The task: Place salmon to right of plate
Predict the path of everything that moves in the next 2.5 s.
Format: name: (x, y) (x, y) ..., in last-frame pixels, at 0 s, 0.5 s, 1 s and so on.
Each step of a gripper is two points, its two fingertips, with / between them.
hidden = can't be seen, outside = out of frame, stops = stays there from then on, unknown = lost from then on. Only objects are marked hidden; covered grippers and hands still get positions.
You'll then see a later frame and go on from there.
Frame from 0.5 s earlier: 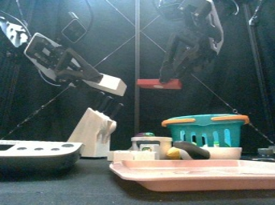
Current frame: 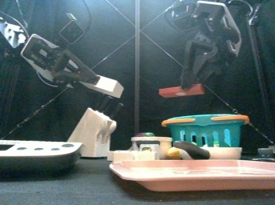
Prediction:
red salmon box: (181, 91) (227, 112) (262, 129) (266, 141) (270, 153) (273, 163)
right gripper: (185, 89)/(190, 89) (226, 110)/(231, 110) (263, 127)/(267, 128) (267, 138)/(270, 139) (272, 149)/(273, 150) (273, 158)/(273, 158)

